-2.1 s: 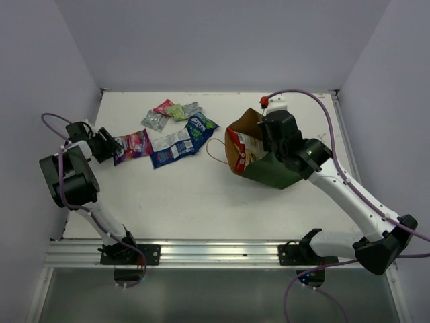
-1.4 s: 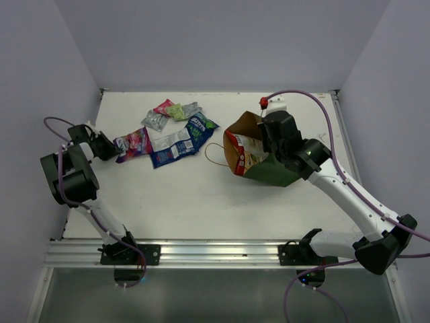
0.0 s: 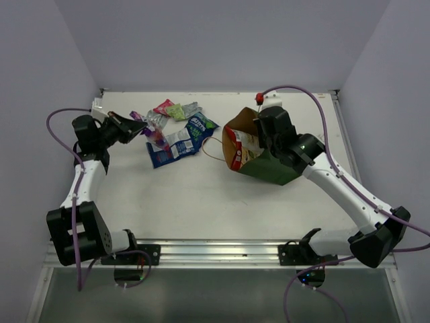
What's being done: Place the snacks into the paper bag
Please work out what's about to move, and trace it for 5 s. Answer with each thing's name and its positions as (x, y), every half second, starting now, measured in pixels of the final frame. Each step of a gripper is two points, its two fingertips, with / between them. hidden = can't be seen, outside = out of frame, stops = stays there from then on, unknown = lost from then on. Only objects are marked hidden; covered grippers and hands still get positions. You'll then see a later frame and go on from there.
purple snack pouch: (152, 132) (166, 109) (211, 112) (243, 120) (244, 129) (244, 139) (250, 148) (258, 152) (261, 153) stops
red and white chip bag: (244, 148) (243, 145) (239, 144) (237, 143) (238, 144) (240, 145) (241, 144) (244, 138) (247, 134) stops
robot's left gripper: (146, 123)/(146, 123) (161, 100)/(161, 100) (208, 95)/(208, 95) (241, 108)/(241, 108) (234, 136)/(234, 136) (237, 147)/(237, 147) (243, 151)/(245, 150) (226, 138)/(239, 135) (182, 131)/(200, 125) (159, 154)/(176, 145) (151, 164)/(165, 156)
robot's right gripper: (264, 132)/(265, 132) (261, 130)/(262, 130) (262, 128)/(262, 128) (263, 128)/(263, 128) (263, 128)/(264, 128) (265, 128)/(265, 128) (265, 128)/(266, 127) (269, 127)/(269, 127) (277, 126)/(278, 126) (282, 125)/(282, 125) (281, 124)/(282, 124)

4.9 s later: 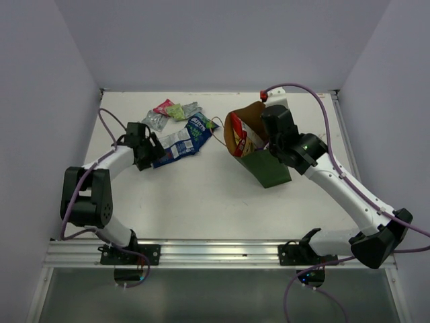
green paper bag: (258, 144) (259, 144) (260, 143) (261, 143) (261, 143) (260, 143) (258, 144) (254, 147) (250, 147) (247, 145) (250, 142)
purple snack pouch: (263, 152) (264, 152) (265, 151) (265, 151) (265, 151) (265, 151) (263, 151) (261, 151) (257, 151) (255, 149) hidden
blue and white snack bag: (172, 148) (172, 148) (172, 148) (173, 149) (177, 153) (179, 143) (184, 127) (185, 111) (182, 95) (198, 92) (220, 105)
red and white chip bag: (247, 137) (248, 136) (250, 135) (250, 135) (251, 135) (250, 135) (246, 138) (240, 141) (235, 143) (232, 142) (233, 138)
robot's left gripper: (151, 165)/(166, 156) (148, 156)/(162, 148) (149, 157)/(163, 151) (153, 154)/(158, 153) (158, 157)/(158, 157) (166, 138)/(166, 138) (176, 124)/(176, 124) (171, 107)/(171, 107) (165, 94)/(165, 94) (187, 90)/(187, 90) (205, 98)/(205, 98)
robot's right gripper: (281, 124)/(282, 124) (282, 125)/(282, 125) (282, 126)/(282, 126) (282, 127)/(282, 126) (282, 127)/(282, 126) (282, 126)/(282, 126) (278, 125)/(278, 125) (273, 126)/(273, 126) (268, 126)/(269, 125) (266, 121)/(267, 121) (271, 114)/(272, 114)

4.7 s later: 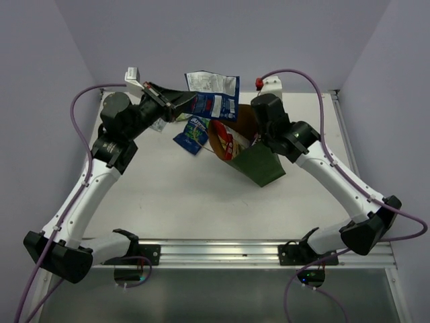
green paper bag: (247, 144) (252, 141) (248, 142) (247, 143) (247, 144) (246, 144) (247, 145) (247, 145) (246, 145) (241, 149) (245, 154)
blue and white snack bag: (212, 96) (228, 114) (231, 121) (233, 127) (240, 126) (247, 125) (248, 133) (248, 141) (247, 146) (242, 151) (250, 158)
red and white chip bag: (232, 141) (234, 136) (232, 138) (231, 139) (231, 139) (232, 139) (232, 142) (232, 142) (231, 144) (222, 151) (227, 159)
robot's left gripper: (196, 93)/(196, 93) (210, 108)/(210, 108) (216, 117)/(216, 117) (218, 123)/(218, 123) (226, 119)/(226, 119) (241, 117)/(241, 117) (245, 125)/(245, 124) (244, 135)/(248, 129) (236, 132)/(249, 122) (188, 112)/(206, 105) (170, 139)/(191, 132)
robot's right gripper: (269, 117)/(270, 117) (271, 114)/(272, 114) (268, 118)/(269, 118) (267, 118)/(267, 118) (266, 119)/(267, 119) (266, 121)/(267, 121) (265, 122)/(265, 122) (265, 122)/(265, 122) (264, 122)/(264, 122) (258, 124)/(258, 124) (269, 124)/(270, 124)

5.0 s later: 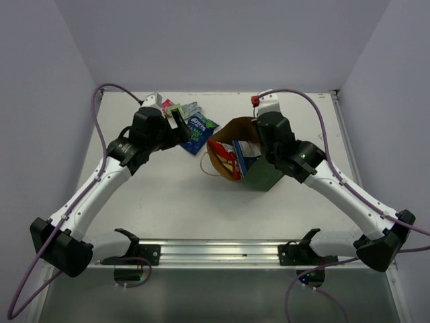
green paper bag: (245, 154) (259, 148) (259, 148) (260, 147) stops
blue and white snack bag: (250, 158) (261, 149) (260, 149) (262, 148) stops
blue and green Burts crisp bag: (197, 133) (197, 133) (197, 133) (197, 133) (202, 130) (203, 131) (192, 152) (191, 153) (192, 152) (199, 148) (198, 153)
red and white chip bag: (227, 159) (244, 145) (243, 145) (245, 143) stops
robot's left gripper: (170, 139)/(191, 132) (176, 153)/(194, 144) (182, 153)/(196, 141) (184, 153)/(197, 143) (192, 149)/(196, 146) (194, 148)/(194, 148) (173, 169)/(174, 169) (166, 169)/(182, 157) (172, 167)/(187, 157) (180, 162)/(186, 158) (183, 161)/(183, 161)
robot's right gripper: (269, 124)/(270, 124) (281, 125)/(281, 125) (279, 125)/(280, 125) (277, 126)/(278, 125) (277, 125)/(278, 125) (277, 125)/(278, 125) (275, 125)/(276, 125) stops

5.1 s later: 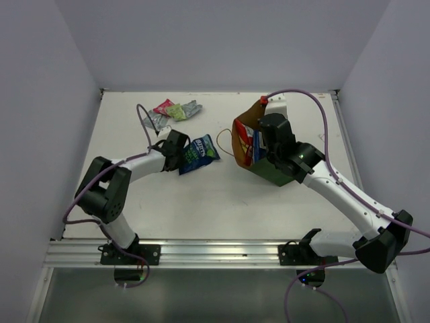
green paper bag: (262, 145) (262, 145) (259, 146) (257, 146) (255, 146) (254, 146) stops
blue and white snack bag: (264, 148) (264, 148) (259, 148) (257, 148) (255, 148) (253, 148) stops
blue and green Burts crisp bag: (198, 154) (185, 143) (189, 112) (196, 93) (219, 99) (243, 116) (249, 128) (253, 139) (251, 143) stops
red and white chip bag: (248, 142) (248, 142) (242, 143) (239, 143) (237, 143) (234, 143) stops
robot's left gripper: (179, 163)/(179, 163) (176, 141)/(176, 141) (182, 110)/(182, 110) (190, 86)/(190, 86) (218, 91)/(218, 91) (239, 105)/(239, 105) (251, 120)/(251, 120) (252, 139)/(255, 137) (225, 117)/(245, 112) (193, 127)/(216, 126) (194, 142)/(211, 142)
robot's right gripper: (274, 126)/(275, 126) (273, 126)/(273, 126) (269, 126)/(269, 126) (267, 126)/(267, 126) stops

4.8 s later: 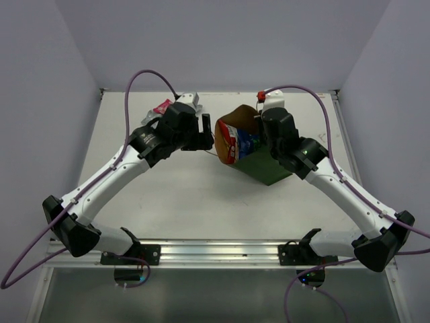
green paper bag: (252, 146) (251, 145) (234, 142) (229, 147) (234, 148) (234, 142) (230, 144) stops
blue and white snack bag: (250, 148) (249, 146) (234, 142) (229, 148) hidden (236, 141) (230, 144) stops
blue and green Burts crisp bag: (250, 143) (250, 142) (238, 140) (235, 148) hidden (241, 143) (236, 146) stops
red and white chip bag: (232, 142) (232, 139) (220, 128) (215, 135) (230, 129) (222, 125) (215, 128) stops
robot's left gripper: (192, 141)/(213, 141) (202, 138)/(203, 138) (206, 90)/(206, 90) (217, 110)/(217, 110) (218, 107)/(218, 107) (207, 101)/(207, 101) (204, 103)/(208, 103) (183, 89)/(207, 90) (147, 74)/(177, 74) (139, 84)/(164, 80) (154, 101)/(172, 97)
robot's right gripper: (265, 125)/(266, 125) (265, 125)/(266, 125) (265, 126)/(265, 125) (250, 131)/(250, 131) (248, 136)/(249, 136) (260, 127)/(260, 127) (257, 133)/(259, 133) (245, 126)/(268, 123) (252, 121)/(279, 112) (246, 126)/(270, 113) (242, 131)/(264, 116)

